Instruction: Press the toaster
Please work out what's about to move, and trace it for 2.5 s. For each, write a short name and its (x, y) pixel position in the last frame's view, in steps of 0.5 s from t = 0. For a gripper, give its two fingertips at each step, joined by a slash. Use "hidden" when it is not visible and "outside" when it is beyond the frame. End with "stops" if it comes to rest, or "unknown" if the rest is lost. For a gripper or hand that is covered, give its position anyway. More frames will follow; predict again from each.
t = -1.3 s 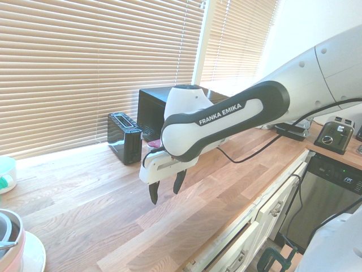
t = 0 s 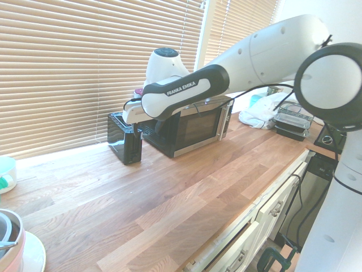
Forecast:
robot gripper: (136, 138)/(157, 132) (131, 139)/(150, 134) (132, 138)/(145, 134) (136, 132)/(141, 130) (138, 131)/(141, 130) (138, 136)/(140, 134)

